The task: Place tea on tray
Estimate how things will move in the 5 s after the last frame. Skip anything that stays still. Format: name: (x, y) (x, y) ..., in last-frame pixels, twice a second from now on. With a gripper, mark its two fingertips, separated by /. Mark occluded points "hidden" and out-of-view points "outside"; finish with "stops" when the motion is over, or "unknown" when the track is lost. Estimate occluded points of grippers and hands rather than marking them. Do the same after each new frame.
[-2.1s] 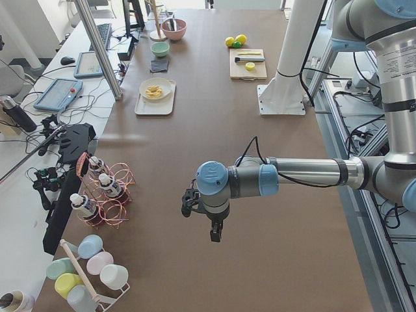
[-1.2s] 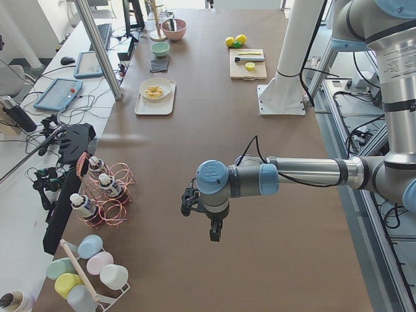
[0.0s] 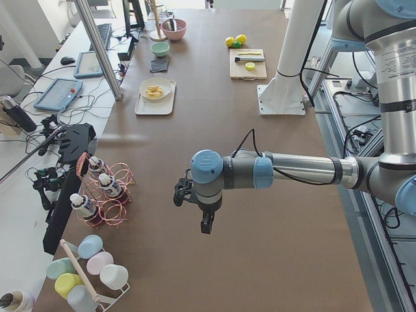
robot's left gripper: (209, 229)/(214, 206) (193, 220)/(200, 198) (177, 216)/(188, 194) (167, 210)/(179, 188) (143, 196)/(154, 174) (128, 189)/(138, 168) (106, 190)/(116, 171) (108, 184)/(115, 171) (103, 180)/(110, 168) (97, 184)/(104, 171) (94, 183)/(101, 170)
robot's right gripper: (210, 10)/(207, 5) (210, 10)/(207, 5) (212, 10)/(209, 4) (212, 9)/(209, 4) (208, 6)/(205, 0) (205, 5)/outside stops

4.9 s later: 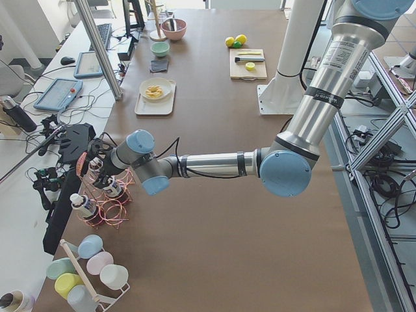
tea bottle with white cap: (113, 189) (114, 189) (114, 189) (114, 189) (114, 189) (114, 189) (114, 187) (114, 185) (112, 179) (118, 163) (126, 146)
robot's left gripper: (95, 185)/(102, 172) (93, 184)/(99, 171) (95, 184)/(101, 170) (96, 182)/(102, 170) (98, 183)/(103, 171) (99, 183)/(103, 172) (99, 183)/(103, 173) (98, 178)/(101, 171) (93, 170)/(96, 163) (92, 161)/(96, 154) (106, 133)/(110, 125)

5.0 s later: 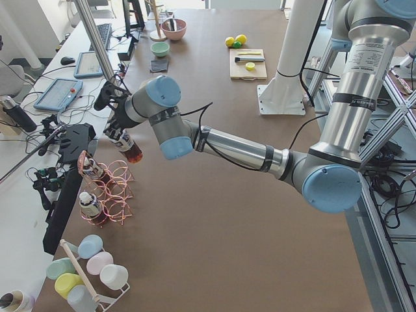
tea bottle with white cap: (126, 146) (150, 117) (173, 89) (189, 86) (204, 85) (207, 87) (207, 88) (206, 89) (205, 90) hidden hidden
robot's left gripper: (106, 133)/(110, 125) (140, 94)/(144, 88) (163, 71)/(168, 67) (181, 69)/(185, 66) (201, 71)/(205, 68) (203, 72)/(207, 70) (203, 75)/(207, 72) (201, 74)/(208, 69) (194, 70)/(204, 60) (175, 101)/(184, 86) (168, 160)/(177, 141)
robot's right gripper: (201, 3)/outside (201, 2)/outside (201, 2)/outside (201, 3)/outside (199, 3)/outside (193, 8)/(189, 2) (188, 15)/(183, 10) (188, 18)/(182, 14) (188, 23)/(181, 19) (192, 34)/(185, 31) (203, 56)/(193, 52)

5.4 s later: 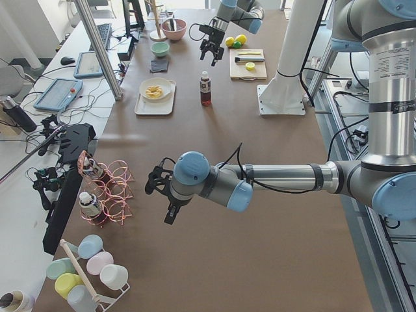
tea bottle with white cap: (205, 90) (205, 90) (205, 90) (205, 90) (205, 90) (205, 90) (205, 90) (205, 90) (203, 88) (200, 86) (191, 87)
robot's left gripper: (170, 216)/(179, 194) (177, 241)/(186, 217) (190, 257)/(194, 230) (193, 260)/(196, 233) (193, 261)/(196, 233) (197, 262)/(200, 235) (197, 263)/(200, 235) (197, 263)/(200, 235) (196, 262)/(200, 235) (196, 262)/(199, 234) (194, 253)/(195, 226)
robot's right gripper: (210, 66)/(200, 61) (213, 73)/(204, 66) (211, 75)/(202, 67) (211, 80)/(203, 72) (209, 81)/(203, 74) (206, 79)/(200, 73) (204, 79)/(200, 74) (204, 79)/(200, 74) (203, 78)/(200, 75) (198, 75)/(196, 72) (188, 74)/(186, 71)

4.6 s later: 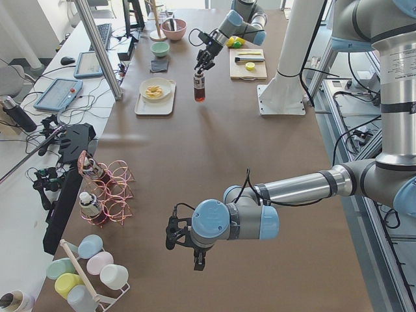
tea bottle with white cap: (200, 85) (189, 87) (178, 90) (166, 92) (161, 94) (156, 96) stops
robot's left gripper: (197, 261)/(199, 234) (193, 249)/(194, 223) (190, 239)/(192, 214) (191, 239)/(193, 214) (190, 238)/(192, 213) (189, 237)/(191, 212) (188, 237)/(191, 212) (189, 237)/(191, 212) (189, 235)/(191, 210) (189, 232)/(191, 207) (188, 229)/(191, 205)
robot's right gripper: (196, 74)/(194, 71) (186, 74)/(184, 71) (174, 77)/(172, 74) (157, 83)/(156, 79) (145, 85)/(144, 82) (144, 86)/(143, 82) (143, 86)/(142, 82) (145, 85)/(142, 76) (147, 69)/(145, 62) (162, 47)/(162, 40) (189, 27)/(187, 20)

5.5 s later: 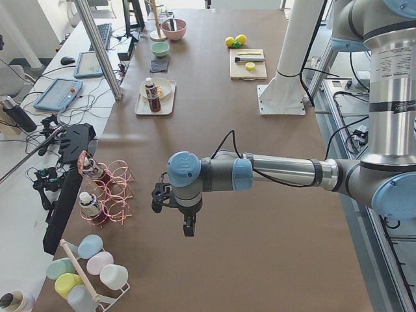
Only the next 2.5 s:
robot's right gripper: (207, 11)/(205, 4) (211, 4)/outside stops

